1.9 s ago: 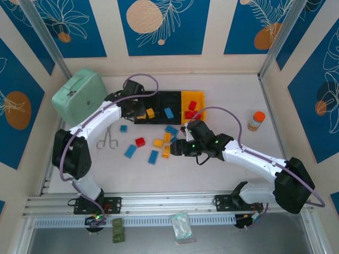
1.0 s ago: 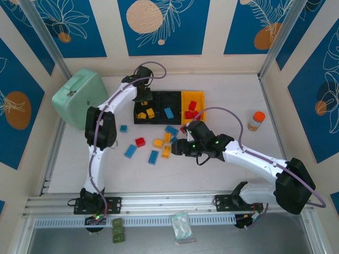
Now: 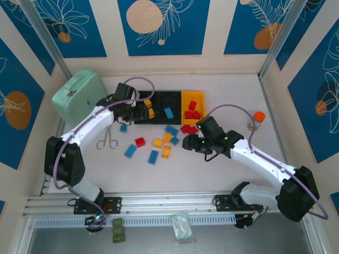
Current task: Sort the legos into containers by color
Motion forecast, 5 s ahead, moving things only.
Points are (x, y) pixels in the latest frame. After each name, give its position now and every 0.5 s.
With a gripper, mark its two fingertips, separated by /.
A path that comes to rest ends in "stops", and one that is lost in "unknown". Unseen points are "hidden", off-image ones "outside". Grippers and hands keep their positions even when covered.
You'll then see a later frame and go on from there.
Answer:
long blue lego brick: (153, 157) (153, 157) (153, 157) (152, 157) (153, 154) (159, 135) (168, 111) (166, 110) (164, 113) stops
robot's left gripper: (137, 116)/(147, 115) (128, 148)/(138, 145) (117, 160)/(128, 155) (116, 162)/(127, 157) (117, 163)/(128, 158) (129, 153)/(138, 149) (137, 143)/(146, 139) (137, 143)/(146, 139) (137, 143)/(146, 139) (136, 145)/(145, 140) (133, 142)/(145, 138)
robot's right gripper: (186, 145)/(196, 147) (168, 148)/(180, 149) (150, 152)/(161, 151) (147, 155)/(157, 155) (150, 154)/(154, 153) (160, 126)/(164, 126) (165, 105)/(169, 106) (163, 106)/(169, 107) (162, 105)/(170, 107) (169, 111)/(177, 112) (182, 141)/(192, 141)

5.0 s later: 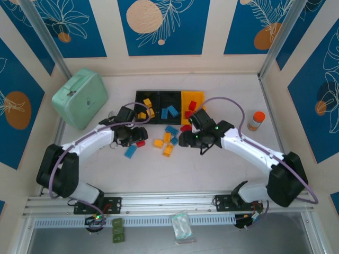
red lego brick: (140, 142) (142, 142) (144, 140) (155, 131) (172, 118) (188, 106) (188, 111) stops
robot's left gripper: (133, 142)/(145, 138) (137, 140)/(147, 139) (141, 139)/(147, 138) (153, 124)/(160, 123) (176, 108)/(182, 107) (186, 104)/(191, 104) (185, 103)/(196, 103) (174, 111)/(185, 112) (132, 146)/(144, 144) (127, 155)/(138, 152) (127, 155)/(138, 152)
robot's right gripper: (182, 142)/(193, 143) (188, 147)/(198, 149) (186, 148)/(196, 150) (193, 144)/(202, 147) (208, 149)/(216, 153) (209, 153)/(217, 157) (207, 153)/(216, 158) (197, 152)/(207, 156) (173, 151)/(185, 152) (163, 149)/(175, 150) (169, 152)/(174, 152)

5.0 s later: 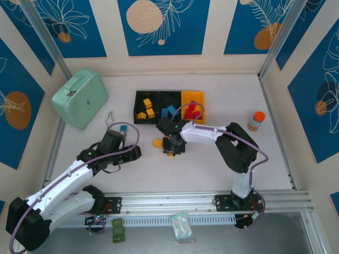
long yellow lego brick: (171, 150) (169, 147) (154, 119) (146, 113) (143, 110) (140, 108) stops
robot's left gripper: (127, 155)/(138, 152) (128, 156)/(139, 152) (123, 157)/(134, 151) (122, 157)/(132, 151) (122, 158)/(132, 152) (121, 152)/(132, 145) (121, 136)/(132, 132) (120, 131)/(130, 129) (120, 131)/(128, 130) (121, 130)/(126, 129) (123, 129)/(127, 129)
robot's right gripper: (169, 152)/(174, 152) (168, 147)/(172, 147) (152, 119)/(156, 119) (141, 108)/(145, 109) (140, 107)/(147, 108) (144, 109)/(152, 110) (161, 133)/(169, 132) (167, 147)/(175, 144) (168, 147)/(176, 145) stops

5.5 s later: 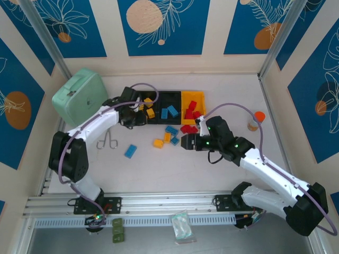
long blue lego brick: (130, 151) (130, 151) (130, 151) (130, 151) (130, 151) (130, 151) (130, 152) (133, 149) (142, 138) (153, 126) (163, 110)
robot's left gripper: (139, 123)/(144, 123) (163, 109)/(167, 109) (171, 103)/(175, 102) (170, 106)/(178, 104) (163, 108)/(172, 107) (141, 131)/(152, 132) (124, 148)/(139, 150) (128, 152)/(135, 153) (132, 150)/(137, 150) (151, 128)/(156, 128) (163, 106)/(168, 106)
robot's right gripper: (182, 141)/(190, 141) (191, 142)/(200, 143) (196, 143)/(205, 144) (196, 143)/(205, 145) (191, 145)/(200, 147) (180, 150)/(190, 149) (166, 160)/(175, 155) (166, 160)/(175, 155) (168, 156)/(177, 151) (181, 146)/(191, 144) (188, 144)/(199, 144)

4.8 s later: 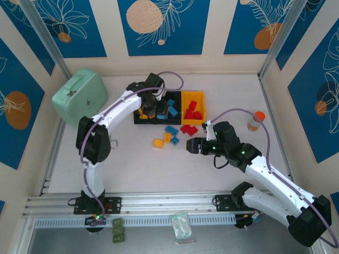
long blue lego brick: (162, 113) (166, 102) (165, 102) (165, 103) hidden hidden (165, 103) stops
red lego brick: (192, 131) (192, 131) (192, 131) (192, 131) (192, 131) (192, 131) (192, 131) (195, 133) (201, 138) (200, 137) (196, 126)
robot's left gripper: (160, 113)/(165, 113) (164, 99)/(169, 100) (163, 101)/(168, 101) (162, 100)/(171, 101) (166, 98)/(176, 99) (146, 130)/(157, 131) (139, 146)/(149, 145) (139, 146)/(150, 145) (142, 146)/(152, 145) (146, 146)/(155, 144) (148, 146)/(157, 145)
robot's right gripper: (187, 144)/(197, 144) (190, 145)/(200, 145) (191, 145)/(201, 146) (191, 146)/(201, 147) (196, 143)/(207, 145) (194, 139)/(207, 144) (189, 130)/(202, 135) (193, 131)/(204, 136) (200, 136)/(212, 141) (200, 136)/(208, 139) (204, 132)/(209, 133)

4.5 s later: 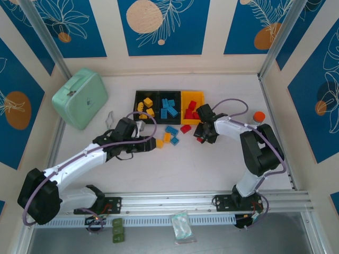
red lego brick: (201, 138) (197, 126) (192, 114) (188, 105) (186, 107) stops
robot's left gripper: (145, 145)/(155, 144) (147, 146)/(157, 145) (149, 145)/(159, 143) (151, 143)/(160, 141) (151, 143)/(160, 141) (148, 146)/(158, 144) (151, 145)/(162, 146) (153, 142)/(164, 145) (155, 140)/(164, 143) stops
robot's right gripper: (200, 135)/(208, 139) (204, 133)/(209, 135) (196, 109)/(201, 111) (187, 102)/(191, 104) (186, 102)/(193, 105) (188, 114)/(196, 117) (187, 147)/(196, 147) (191, 155)/(199, 156) stops

